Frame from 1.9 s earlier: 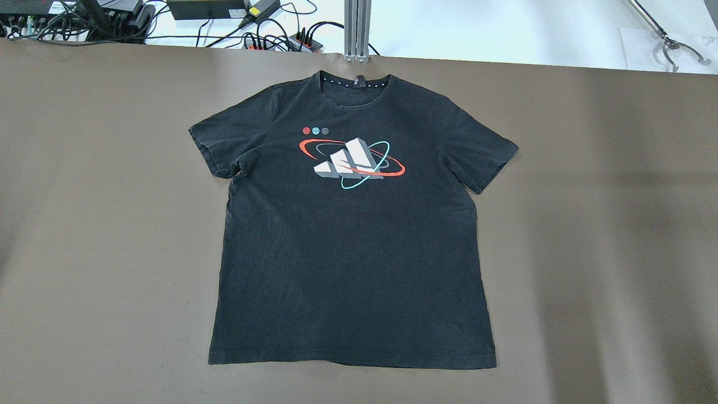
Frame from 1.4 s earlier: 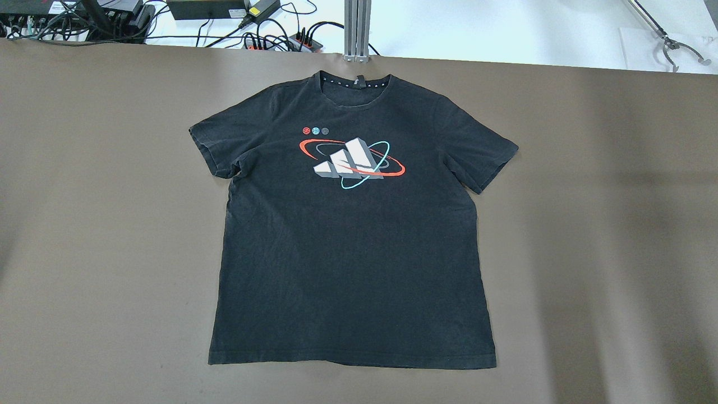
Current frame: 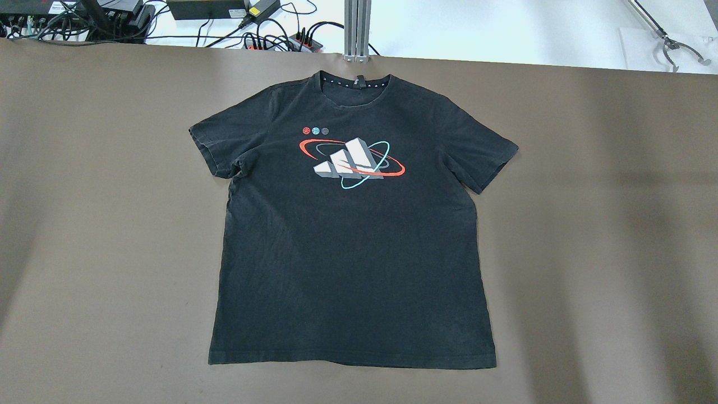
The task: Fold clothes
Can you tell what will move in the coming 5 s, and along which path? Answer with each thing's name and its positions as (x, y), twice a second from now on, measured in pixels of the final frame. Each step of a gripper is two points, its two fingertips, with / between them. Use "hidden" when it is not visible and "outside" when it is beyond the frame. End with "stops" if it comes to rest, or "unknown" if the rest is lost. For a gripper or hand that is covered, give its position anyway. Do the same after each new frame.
robot's left gripper: outside outside outside outside (53, 52)/(89, 72) (141, 89)/(171, 102) (181, 115)/(208, 127) (189, 122)/(211, 132) (199, 125)/(203, 127) (199, 122)/(200, 122) (231, 102)/(232, 102)
robot's right gripper: outside outside outside outside (612, 147)/(654, 134) (572, 150)/(611, 140) (568, 153)/(606, 143) (566, 156)/(604, 145) (564, 158)/(602, 147) (562, 159)/(600, 148) (558, 161)/(596, 151)

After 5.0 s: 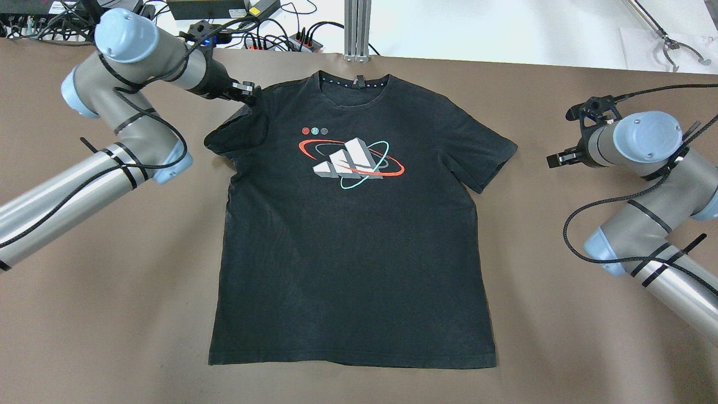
robot's left gripper: (232, 102)/(233, 102) (307, 114)/(307, 114) (324, 136)/(324, 136) (322, 121)/(322, 121) (319, 116)/(337, 115) (313, 114)/(348, 112) (312, 115)/(347, 113) (311, 114)/(346, 113) (311, 115)/(346, 114) (311, 111)/(345, 110) (307, 108)/(341, 106)
robot's right gripper: (558, 161)/(596, 151) (558, 162)/(596, 153) (557, 163)/(595, 153) (556, 164)/(594, 154) (552, 162)/(590, 153) (519, 152)/(553, 150) (500, 146)/(531, 148) (505, 146)/(521, 147) (507, 142)/(508, 142) (480, 119)/(481, 120) (422, 107)/(423, 108)

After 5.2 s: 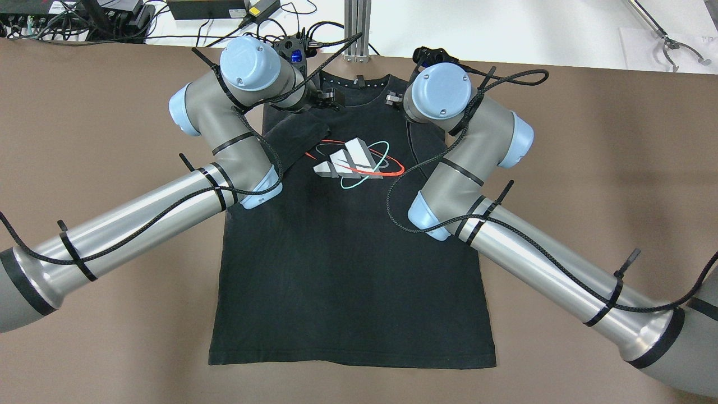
robot's left gripper: (305, 108)/(340, 107) (303, 109)/(337, 108) (304, 109)/(338, 108) (305, 106)/(340, 103) (269, 160)/(302, 151) (227, 259)/(259, 244) (201, 331)/(236, 321) (199, 364)/(232, 354) (202, 364)/(229, 355) (209, 362)/(227, 356) (219, 355)/(220, 355)
robot's right gripper: (408, 114)/(409, 114) (398, 128)/(399, 128) (385, 122)/(407, 128) (403, 147)/(440, 155) (431, 217)/(468, 229) (453, 289)/(487, 306) (477, 332)/(507, 350) stops

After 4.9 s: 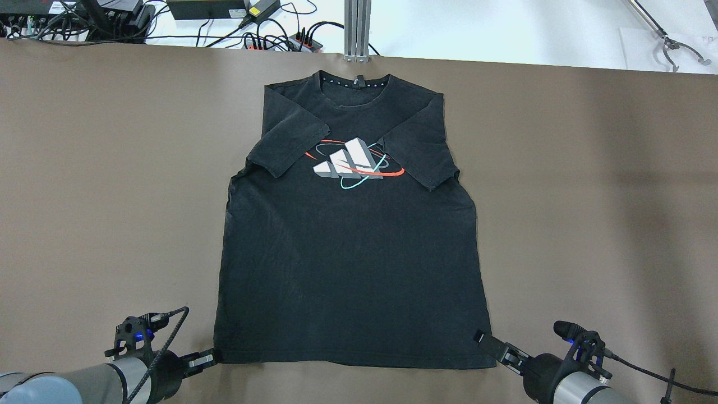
black printed t-shirt: (352, 228) (352, 228) (352, 228) (352, 228) (352, 228) (352, 228) (352, 227) (351, 221) (348, 210) (344, 239) (336, 281)
robot's left gripper: (217, 356)/(221, 355) (223, 354)/(223, 353) (224, 353)/(225, 353) (223, 353)/(224, 353) (222, 353)/(223, 353) (222, 353)/(223, 353) (223, 351)/(224, 351) (214, 323)/(215, 323) (189, 268)/(190, 268) (163, 328)/(164, 328) outside
robot's right gripper: (477, 335)/(508, 353) (484, 345)/(514, 363) (482, 361)/(502, 373) (488, 367)/(494, 370) (486, 365)/(497, 372) (485, 367)/(488, 369) (485, 354)/(486, 355) (481, 324)/(482, 325) (497, 294)/(498, 294) outside outside

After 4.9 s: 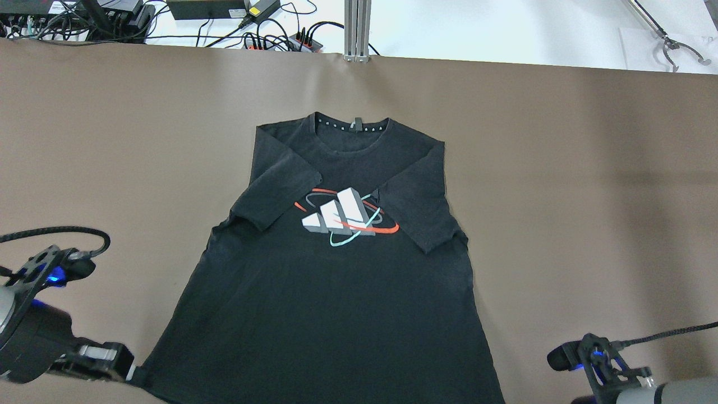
black printed t-shirt: (335, 283) (338, 274) (341, 266) (342, 250) (339, 235) stops
robot's left gripper: outside (148, 334)/(149, 333) (182, 233)/(183, 232) (199, 182)/(201, 181) (226, 135)/(226, 135) (227, 136)/(228, 135) (210, 132)/(237, 126) (172, 147)/(208, 141) (159, 213)/(192, 213) (174, 251)/(205, 255) (188, 253)/(212, 255)
robot's right gripper: outside (505, 356)/(506, 356) (511, 276)/(512, 276) (499, 228)/(500, 229) (486, 203)/(487, 203) (477, 198)/(480, 199) (459, 187)/(494, 193) (463, 198)/(503, 201) stops

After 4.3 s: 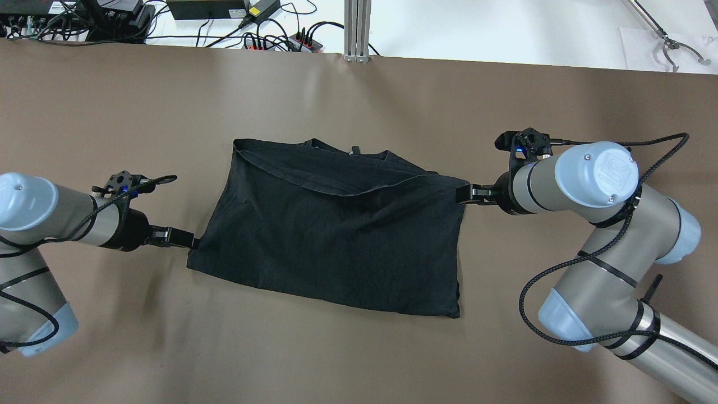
black printed t-shirt: (335, 230) (336, 230) (337, 230) (338, 230) (331, 207) (324, 181) (320, 173) stops
robot's left gripper: (168, 243)/(199, 246) (179, 253)/(208, 256) (207, 259)/(220, 260) (211, 253)/(212, 253) (196, 201)/(197, 201) (225, 110)/(226, 110) (251, 65)/(253, 65) (207, 22)/(231, 33) (188, 22)/(221, 37) (182, 27)/(215, 42) (177, 32)/(210, 47)
robot's right gripper: (462, 202)/(502, 204) (462, 202)/(502, 205) (461, 203)/(501, 206) (461, 203)/(501, 206) (461, 203)/(501, 206) (461, 204)/(500, 206) (457, 206)/(497, 208) (436, 187)/(472, 194) (406, 178)/(433, 197) (390, 194)/(412, 212) (392, 202)/(408, 216)

